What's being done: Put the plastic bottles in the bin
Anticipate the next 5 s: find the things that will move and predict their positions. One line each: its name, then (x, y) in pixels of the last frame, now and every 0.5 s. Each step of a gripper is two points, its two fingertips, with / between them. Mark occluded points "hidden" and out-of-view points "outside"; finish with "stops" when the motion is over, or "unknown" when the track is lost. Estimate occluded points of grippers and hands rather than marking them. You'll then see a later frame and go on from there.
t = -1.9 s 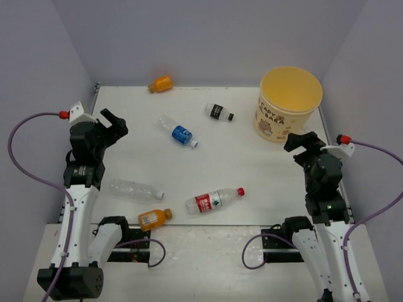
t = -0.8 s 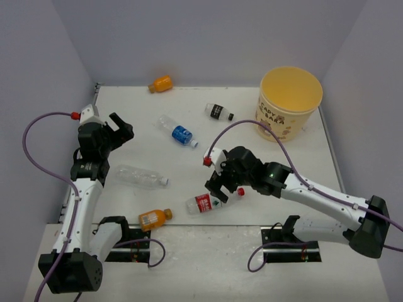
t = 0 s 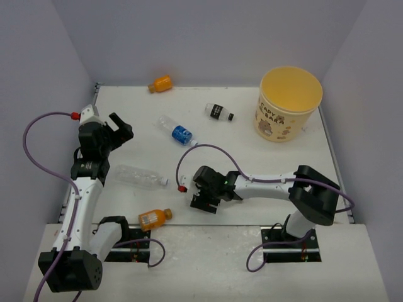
clear bottle with red label: (213, 198) (217, 179) (274, 85) (295, 69) (283, 97) (276, 104) (277, 105) (281, 110) (284, 112) (284, 112) (281, 111)
clear unlabelled bottle: (140, 177) (139, 181) (138, 183) (138, 181) (139, 181) (139, 181) (143, 180) (159, 153) (176, 135) (184, 133) (188, 130)
robot's left gripper: (110, 137)/(130, 126) (111, 137)/(130, 126) (121, 141)/(140, 132) (122, 151)/(140, 142) (116, 168)/(134, 156) (121, 187)/(138, 172) (128, 182)/(140, 170) (150, 152)/(160, 146) (172, 123)/(182, 120) (182, 121)/(191, 121) (180, 122)/(195, 122)
robot's right gripper: (206, 208)/(210, 190) (203, 174)/(207, 164) (268, 65)/(281, 64) (292, 64)/(303, 67) (290, 63)/(315, 71) (290, 71)/(315, 76) (280, 103)/(301, 106) (246, 126)/(263, 121) (196, 155)/(206, 142) (175, 152)/(188, 141) (177, 142)/(186, 136)

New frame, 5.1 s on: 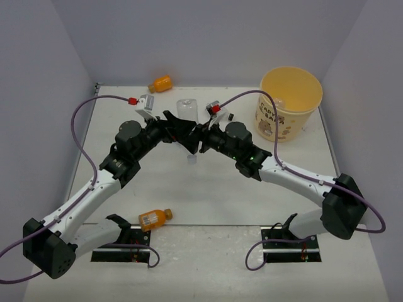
clear unlabelled bottle: (189, 128) (264, 83) (309, 57) hidden hidden hidden hidden hidden hidden hidden hidden
clear bottle with blue label: hidden (177, 131) (177, 131) (177, 131) (177, 131) (177, 131) (177, 131) (178, 129) (203, 119) (219, 131) (224, 126)
robot's left gripper: (179, 122)/(195, 122) (162, 126)/(182, 123) (155, 148)/(176, 144) (153, 156)/(174, 152) (153, 157)/(174, 151) (161, 144)/(179, 134) (162, 133)/(176, 121) (167, 129)/(177, 121) (197, 109)/(208, 108) (219, 121)/(227, 126) (217, 113)/(231, 123)
robot's right gripper: (179, 139)/(189, 133) (244, 92)/(256, 92) (295, 65)/(309, 70) (290, 71)/(313, 80) (267, 84)/(291, 78) (261, 114)/(283, 105) (266, 126)/(289, 116) (262, 132)/(282, 122) (222, 151)/(234, 136) (207, 143)/(218, 133) (213, 135)/(221, 129)

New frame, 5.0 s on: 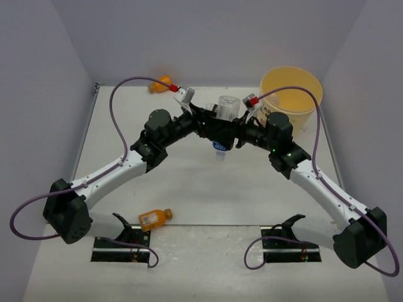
clear bottle with blue label: (224, 126) (288, 70) (297, 74) (293, 103) stops
small bottle with black label: (219, 112) (219, 112) (219, 112) (219, 112) (219, 112) (219, 112) (219, 111) (221, 102) (223, 93) (284, 67) (283, 101)
robot's left gripper: (217, 113)/(231, 123) (180, 108)/(200, 111) (160, 121)/(182, 119) (158, 123)/(179, 120) (147, 121)/(168, 117) (145, 121)/(165, 117) (145, 123)/(165, 119) (143, 125)/(164, 120) (142, 120)/(163, 117) (144, 121)/(165, 119) (144, 129)/(165, 125)
robot's right gripper: (213, 135)/(221, 129) (273, 70)/(288, 72) (288, 68)/(311, 75) (265, 66)/(291, 61) (212, 92)/(226, 77) (213, 118)/(225, 106) (218, 122)/(228, 108) (222, 114)/(224, 109) (225, 103)/(229, 98) (277, 74)/(285, 73) (276, 89)/(298, 91)

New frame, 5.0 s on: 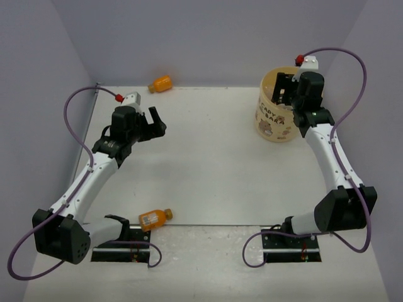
orange bottle with white label: (154, 219) (154, 219) (154, 219) (155, 220) (155, 219) (164, 194) (220, 125) (268, 90) (283, 98) stops
robot's left gripper: (144, 130)/(165, 126) (141, 136)/(162, 131) (135, 136)/(156, 129) (132, 137)/(153, 129) (132, 137)/(153, 129) (132, 136)/(154, 128) (136, 111)/(158, 107) (152, 85)/(173, 93) (149, 64)/(165, 78) (151, 74)/(164, 88) (149, 79)/(163, 91)
robot's right gripper: (276, 89)/(298, 90) (248, 105)/(268, 93) (177, 191)/(175, 165) (158, 230)/(149, 208) (157, 229)/(149, 209) (158, 222)/(154, 207) (204, 119)/(217, 109) (274, 69)/(289, 72) (271, 72)/(292, 78) (257, 74)/(280, 71) (266, 87)/(290, 82)

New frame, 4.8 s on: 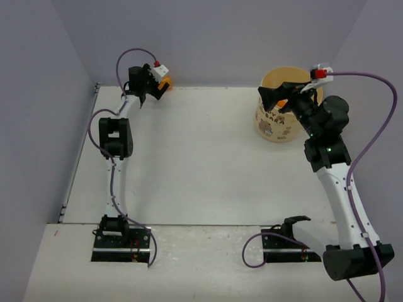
plain orange bottle: (161, 84) (161, 84) (162, 84) (164, 84) (165, 83) (166, 82) (165, 81) (162, 80) (161, 79) (161, 77) (174, 62)
robot's left gripper: (152, 77)/(165, 90) (150, 78)/(162, 89) (157, 85)/(159, 87) (164, 73)/(166, 75) (161, 72)/(172, 88) (162, 76)/(173, 91) (165, 76)/(177, 89) (158, 76)/(168, 83) (158, 75)/(168, 82) (160, 72)/(169, 79) (164, 57)/(175, 65)
robot's right gripper: (261, 87)/(284, 82) (274, 85)/(300, 83) (283, 85)/(310, 86) (286, 92)/(313, 94) (286, 92)/(312, 95) (288, 92)/(314, 97) (288, 97)/(314, 102) (286, 103)/(311, 109) (291, 105)/(316, 112) (288, 111)/(313, 118) (262, 119)/(285, 116)

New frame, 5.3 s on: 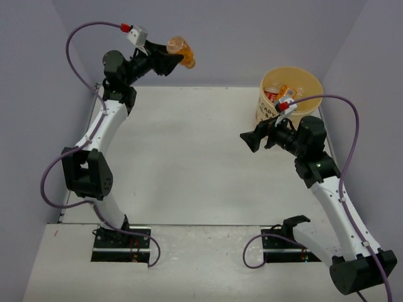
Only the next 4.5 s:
plain orange bottle: (181, 52) (198, 100) (206, 140) (207, 145) (207, 141) (234, 116) (283, 75) (275, 98) stops
robot's left gripper: (175, 49)/(183, 56) (195, 112)/(202, 117) (199, 137)/(205, 143) (202, 140)/(206, 147) (202, 136)/(208, 146) (177, 117)/(194, 122) (141, 127)/(161, 124) (137, 126)/(158, 123) (137, 128)/(158, 125) (137, 133)/(158, 130)
robot's right gripper: (241, 134)/(259, 123) (229, 150)/(240, 129) (214, 159)/(221, 141) (203, 158)/(210, 143) (202, 154)/(207, 143) (230, 123)/(241, 117) (278, 74)/(295, 77) (277, 78)/(300, 83) (290, 120)/(313, 131) (287, 141)/(306, 154)

